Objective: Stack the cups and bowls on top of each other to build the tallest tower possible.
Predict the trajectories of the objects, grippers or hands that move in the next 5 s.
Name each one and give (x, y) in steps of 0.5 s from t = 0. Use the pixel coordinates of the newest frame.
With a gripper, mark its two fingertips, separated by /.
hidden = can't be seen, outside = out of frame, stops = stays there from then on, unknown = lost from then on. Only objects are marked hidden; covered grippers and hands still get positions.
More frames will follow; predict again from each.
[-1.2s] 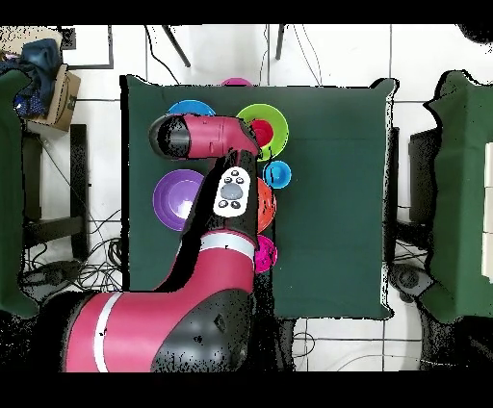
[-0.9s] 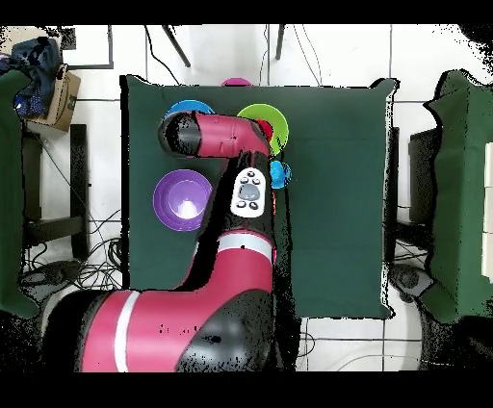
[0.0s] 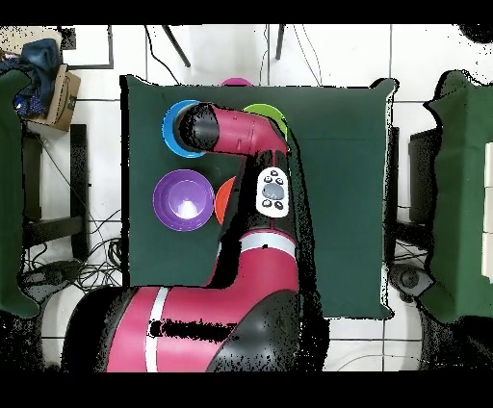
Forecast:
large blue bowl: (191, 129) (188, 129) (182, 127) (173, 114) (165, 99) (157, 98) (153, 119) (155, 136) (162, 136) (174, 135) (191, 136)
gripper: (207, 112)/(222, 112) (201, 115)/(216, 116) (194, 117)/(208, 118) (187, 113)/(201, 113) (187, 101)/(187, 102) (178, 102)/(178, 102) (175, 122)/(175, 122) (178, 137)/(178, 137) (186, 135)/(186, 135) (200, 132)/(200, 132) (219, 135)/(219, 135)

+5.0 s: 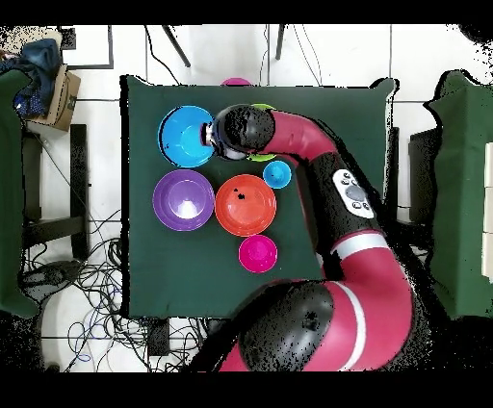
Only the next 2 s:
large blue bowl: (189, 136) (207, 136) (215, 137) (215, 139) (214, 144)
gripper: (214, 135)/(214, 135) (232, 134)/(232, 134) (241, 136)/(241, 136) (241, 137)/(241, 137) (239, 140)/(239, 140)

